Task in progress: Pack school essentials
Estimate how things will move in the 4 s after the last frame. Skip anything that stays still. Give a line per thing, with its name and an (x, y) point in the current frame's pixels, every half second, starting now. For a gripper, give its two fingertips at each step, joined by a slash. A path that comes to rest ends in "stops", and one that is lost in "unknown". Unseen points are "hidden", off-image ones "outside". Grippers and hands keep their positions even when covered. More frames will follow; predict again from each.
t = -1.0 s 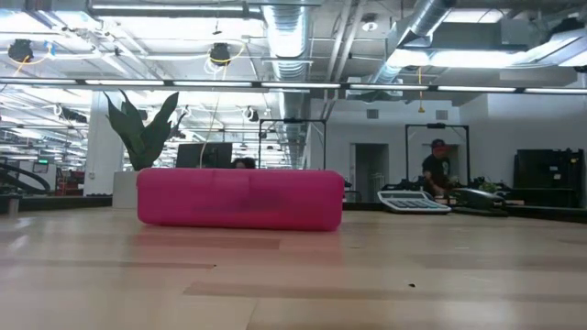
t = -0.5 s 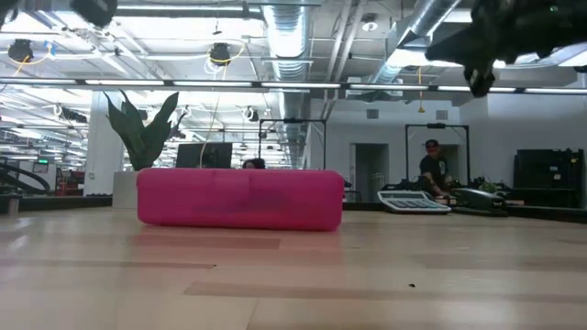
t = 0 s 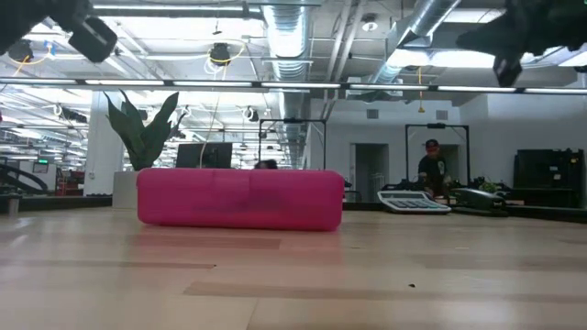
robot's left gripper: outside outside (125, 39)/(107, 16) (98, 35)/(69, 14) (118, 51)/(96, 32) (133, 65)/(117, 49) stops
robot's right gripper: (458, 35)/(458, 35) (463, 87)/(463, 87) (461, 94)/(461, 94) stops

